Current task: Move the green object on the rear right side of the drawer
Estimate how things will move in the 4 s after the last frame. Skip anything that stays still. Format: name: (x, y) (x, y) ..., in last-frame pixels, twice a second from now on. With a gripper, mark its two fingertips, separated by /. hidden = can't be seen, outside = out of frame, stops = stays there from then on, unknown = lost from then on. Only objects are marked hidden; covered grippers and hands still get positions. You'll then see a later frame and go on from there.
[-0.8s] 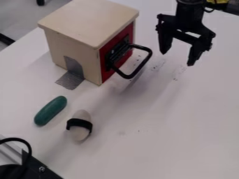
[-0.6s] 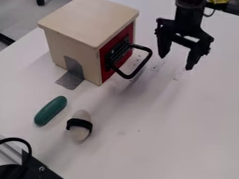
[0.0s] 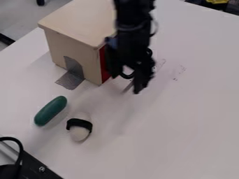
green toy cucumber: (50, 111) (50, 111) (50, 111) (50, 111) (61, 101) (98, 73) (165, 46) (198, 40) (202, 49)
black robot gripper: (114, 78)/(136, 93) (54, 93)/(75, 109) (30, 103)/(51, 118) (31, 113)/(47, 125) (44, 108)/(58, 117) (82, 80)/(98, 88) (151, 53)/(168, 59) (186, 46)/(201, 51) (190, 54)/(206, 61)

